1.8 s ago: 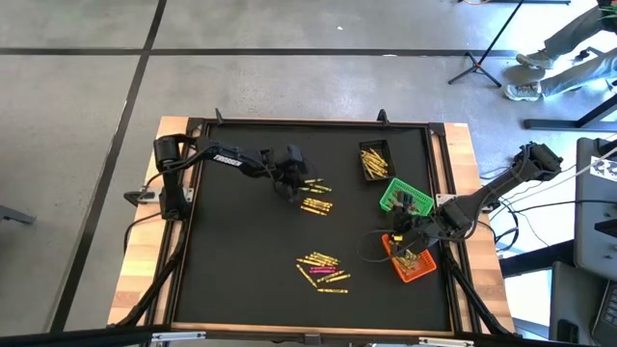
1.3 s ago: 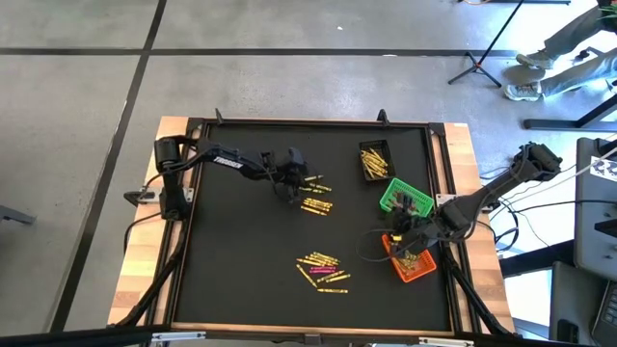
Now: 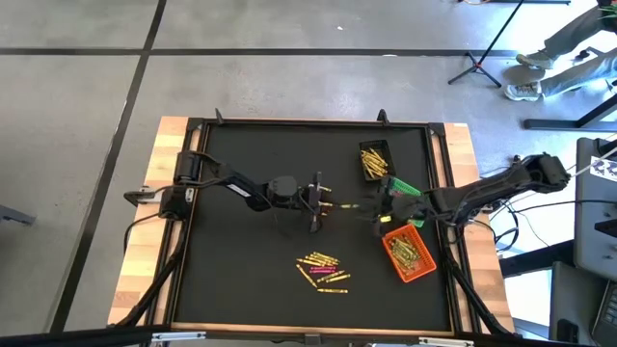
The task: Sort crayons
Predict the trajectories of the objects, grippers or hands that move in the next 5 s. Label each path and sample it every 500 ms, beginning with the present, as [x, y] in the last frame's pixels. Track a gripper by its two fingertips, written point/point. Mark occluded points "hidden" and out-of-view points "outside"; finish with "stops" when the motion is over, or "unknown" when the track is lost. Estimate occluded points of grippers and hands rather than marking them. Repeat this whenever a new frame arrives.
yellow-green crayon: [344, 206] [343, 207] [343, 206] [343, 205] [372, 228] [401, 251] stops
left gripper: [341, 204]/[341, 208] [342, 205]/[342, 209] [342, 204]/[342, 208] [342, 202]/[342, 210] [342, 202]/[341, 212] [342, 202]/[340, 214] [341, 199]/[340, 210] [335, 194]/[335, 206] [326, 187]/[325, 199] [327, 185]/[326, 196] [328, 184]/[327, 193]
right gripper: [361, 197]/[358, 208] [356, 199]/[356, 211] [353, 201]/[353, 210] [351, 203]/[351, 206] [375, 225]/[376, 228] [400, 246]/[402, 250] [400, 246]/[404, 253] [393, 231]/[395, 240] [380, 206]/[379, 217] [377, 208]/[376, 219] [374, 208]/[374, 220]

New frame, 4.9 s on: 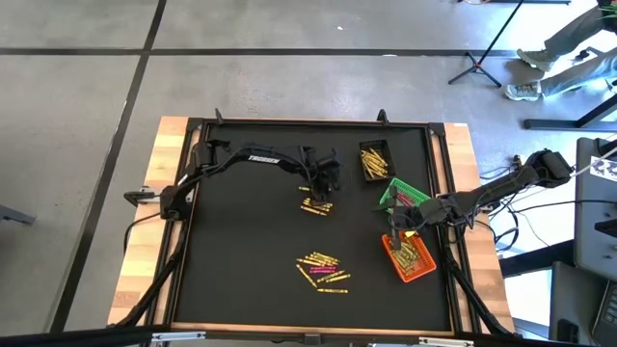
yellow-green crayon: hidden hidden hidden [326, 189] [331, 199] [335, 203] [336, 204] [345, 205] [369, 216] [394, 243] [400, 250]
left gripper: [328, 183]/[327, 194] [327, 185]/[327, 189] [329, 182]/[329, 186] [336, 188]/[336, 191] [341, 198]/[341, 200] [344, 201]/[344, 204] [345, 203]/[345, 207] [342, 202]/[341, 209] [338, 200]/[337, 212] [338, 200]/[337, 212] [328, 198]/[327, 209]
right gripper: [374, 209]/[374, 221] [373, 204]/[373, 216] [371, 199]/[370, 211] [371, 193]/[368, 205] [364, 191]/[361, 204] [348, 194]/[346, 208] [336, 199]/[336, 209] [346, 202]/[346, 206] [368, 213]/[369, 217] [393, 240]/[396, 243] [396, 243]/[398, 249]

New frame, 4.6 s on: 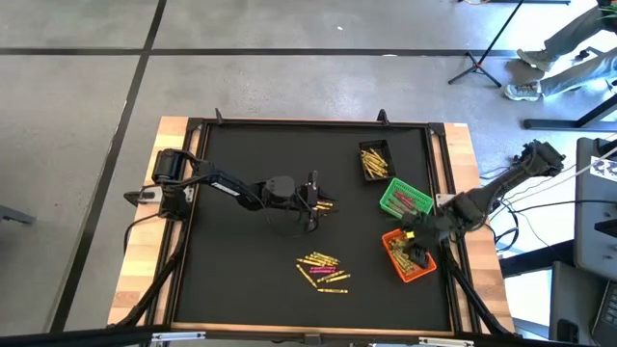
yellow-green crayon: hidden hidden [310, 199] [310, 198] [310, 198] [311, 196] [312, 192] [319, 192] [336, 201] [337, 202] [345, 202]
left gripper: [337, 200]/[336, 212] [326, 197]/[324, 208] [315, 193]/[312, 205] [309, 193]/[307, 202] [308, 195]/[306, 201] [308, 194]/[307, 198] [313, 190]/[312, 193] [321, 190]/[320, 194] [335, 199]/[335, 203] stops
right gripper: [398, 245]/[401, 249] [395, 242]/[398, 249] [392, 240]/[395, 249] [390, 239]/[393, 250] [390, 239]/[393, 250] [390, 239]/[393, 249] [388, 238]/[391, 248] [379, 224]/[381, 235] [359, 191]/[356, 205] [350, 196]/[349, 204] [351, 200]/[351, 204]

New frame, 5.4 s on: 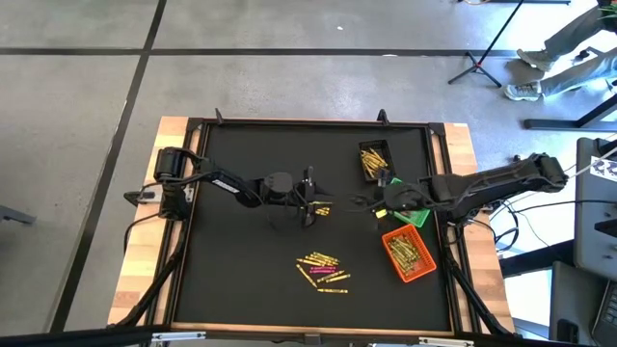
yellow-green crayon: [359, 202] [398, 246] [401, 251] [405, 255] stops
yellow crayon: [319, 202] [319, 202] [319, 202] [319, 202] [319, 200] [318, 197] [318, 200] [328, 194] [331, 198] stops
left gripper: [335, 195]/[334, 206] [335, 196]/[334, 207] [331, 198]/[329, 210] [321, 199]/[318, 210] [318, 196]/[315, 206] [317, 195]/[315, 204] [318, 198]/[317, 201] [328, 192]/[327, 196] [333, 197]/[333, 200] stops
right gripper: [362, 200]/[362, 203] [399, 242]/[401, 246] [398, 244]/[403, 253] [387, 232]/[389, 243] [370, 214]/[369, 225] [363, 209]/[363, 220] [363, 207]/[363, 219] [363, 204]/[362, 217] [358, 188]/[355, 200] [342, 191]/[342, 204] [341, 196]/[341, 203]

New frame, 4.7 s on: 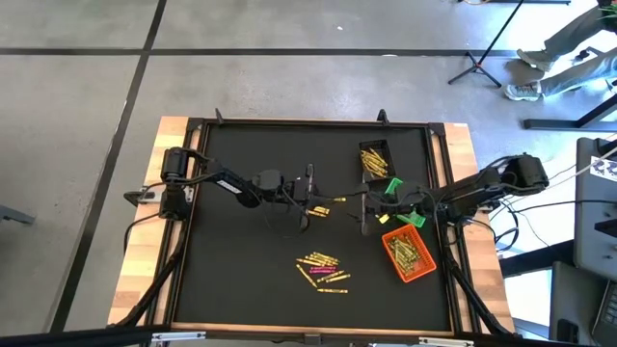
yellow crayon: [333, 200] [335, 200] [370, 175] [371, 171] [372, 167] stops
yellow crayon: [317, 208] [317, 208] [317, 208] [317, 208] [317, 208] [317, 208] [318, 206] [318, 203] [319, 203] [335, 198] [339, 200]
yellow crayon: [313, 211] [313, 211] [313, 211] [313, 211] [313, 211] [313, 211] [311, 219] [309, 227] [303, 245] [302, 253] [302, 254]
left gripper: [335, 198]/[335, 201] [335, 197]/[335, 203] [335, 187]/[335, 198] [330, 192]/[329, 202] [325, 197]/[323, 207] [320, 202]/[317, 212] [320, 202]/[318, 209] [319, 201]/[318, 206] [321, 201]/[320, 205] [335, 196]/[335, 200] [339, 198]/[339, 201]
right gripper: [340, 195]/[340, 206] [342, 198]/[342, 201] [372, 173]/[374, 175] [366, 179]/[368, 185] [361, 185]/[361, 194] [355, 191]/[355, 203] [353, 200]/[354, 212] [351, 210]/[354, 221] [353, 201]/[354, 213] [352, 195]/[352, 208] [349, 197]/[349, 206]

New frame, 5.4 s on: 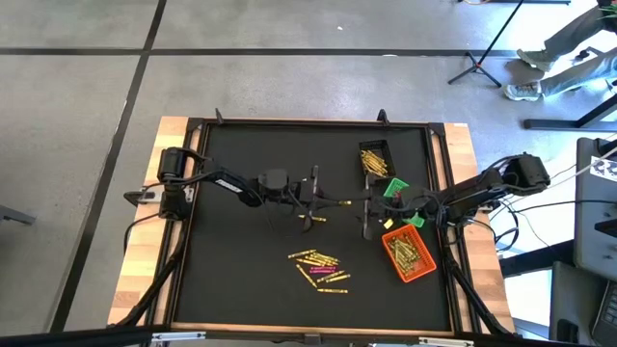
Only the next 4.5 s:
yellow crayon: [338, 202] [346, 197] [370, 173] [372, 162] stops
yellow crayon: [312, 218] [312, 218] [312, 218] [312, 218] [312, 218] [312, 218] [312, 218] [313, 216] [320, 209] [326, 204]
left gripper: [340, 200]/[340, 204] [340, 195]/[339, 204] [337, 185]/[338, 196] [337, 189]/[337, 200] [337, 189]/[337, 200] [327, 205]/[324, 217] [314, 212]/[312, 220] [311, 214]/[310, 218] [321, 207]/[321, 211] [327, 202]/[327, 206]
right gripper: [346, 200]/[346, 204] [353, 195]/[353, 199] [372, 172]/[373, 175] [375, 159]/[375, 165] [373, 157]/[372, 168] [358, 184]/[357, 196] [351, 198]/[351, 210] [348, 203]/[349, 215] [345, 200]/[346, 212] [336, 198]/[337, 211]

